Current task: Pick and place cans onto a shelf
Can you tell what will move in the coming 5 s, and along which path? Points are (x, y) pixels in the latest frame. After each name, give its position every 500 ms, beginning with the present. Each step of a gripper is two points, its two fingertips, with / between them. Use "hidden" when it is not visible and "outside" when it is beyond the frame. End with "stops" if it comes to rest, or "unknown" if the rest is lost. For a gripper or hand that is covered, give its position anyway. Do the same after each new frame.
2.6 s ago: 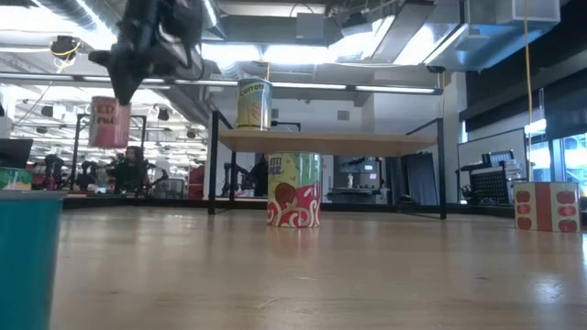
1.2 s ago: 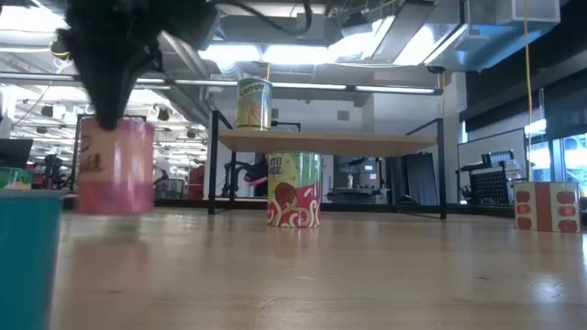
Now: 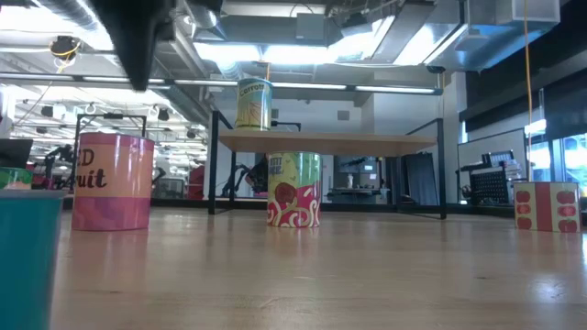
robot's left gripper: (146, 87)/(145, 85) (188, 13)/(189, 10) outside outside outside outside outside outside outside outside outside
robot's right gripper: outside (378, 19)/(378, 19) (342, 94)/(342, 94) (321, 135)/(321, 135) (304, 140)/(304, 140) (295, 122)/(295, 123) (276, 41)/(276, 42) outside outside outside/(204, 9) (152, 53)/(151, 56)

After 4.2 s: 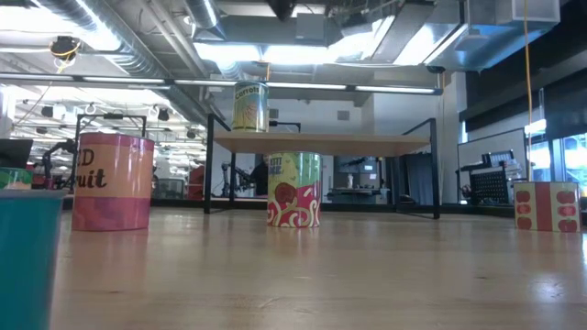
pink mixed fruit can: (113, 182) (113, 182) (113, 182) (113, 182) (113, 182) (113, 182) (114, 181) (120, 180) (132, 179) (153, 144) (183, 82)
robot's right gripper: outside (188, 23)/(184, 29) (146, 79)/(145, 81) (129, 109)/(127, 106) (136, 116)/(134, 113) (137, 124)/(135, 121) (137, 142)/(134, 138) (145, 150)/(141, 146) (145, 150)/(144, 149) (159, 119)/(158, 119) (175, 23)/(175, 23)

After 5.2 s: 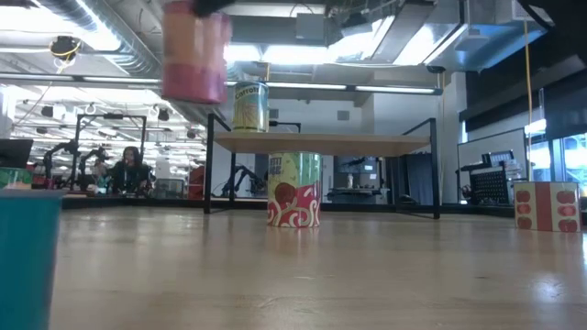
pink mixed fruit can: (196, 52) (254, 87) (312, 121) (279, 140) (186, 148) (177, 171) (171, 180) stops
robot's right gripper: (199, 12)/(199, 12) (294, 31)/(294, 31) (348, 80)/(347, 80) (268, 52)/(267, 52) (201, 91)/(200, 92) (200, 127)/(191, 128) (199, 64)/(190, 64) outside outside outside outside

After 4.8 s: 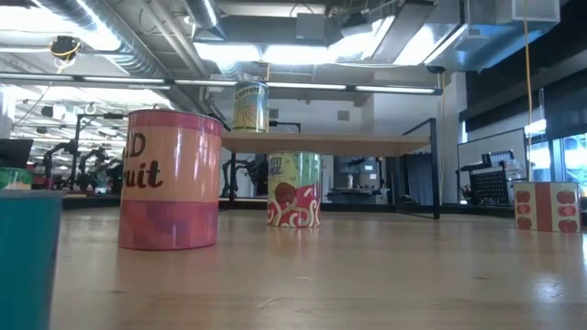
pink mixed fruit can: (171, 180) (171, 180) (171, 180) (171, 180) (171, 180) (171, 180) (171, 180) (186, 180) (208, 145) (292, 35) (314, 27)
robot's left gripper: outside outside outside (178, 41)/(167, 34) (178, 63)/(168, 58) (180, 95)/(171, 91) (179, 112)/(170, 110) (180, 137)/(179, 137) (216, 89)/(216, 88) outside outside

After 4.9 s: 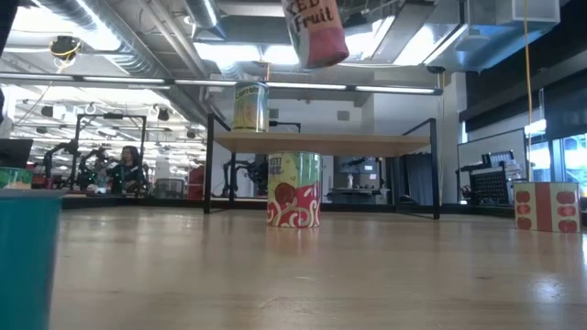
pink mixed fruit can: (314, 27) (318, 27) (314, 54) (304, 99) (301, 111) (299, 114) stops
robot's left gripper: outside outside (312, 34)/(312, 34) (311, 84)/(311, 84) (300, 99)/(300, 99) (304, 103)/(305, 103) (304, 102)/(305, 102) (310, 70)/(311, 70) (291, 20)/(291, 20) outside outside
robot's right gripper: outside outside outside outside outside outside outside outside outside outside (306, 64)/(305, 67)

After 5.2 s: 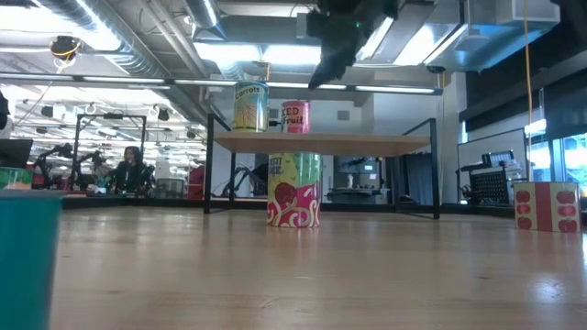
robot's right gripper: (308, 87)/(308, 89) (297, 120)/(297, 121) (292, 120)/(292, 120) (294, 120)/(294, 119) (311, 62)/(309, 63) (401, 11)/(397, 15) outside outside (579, 30)/(561, 44) (425, 2)/(414, 13) (333, 68)/(324, 72)

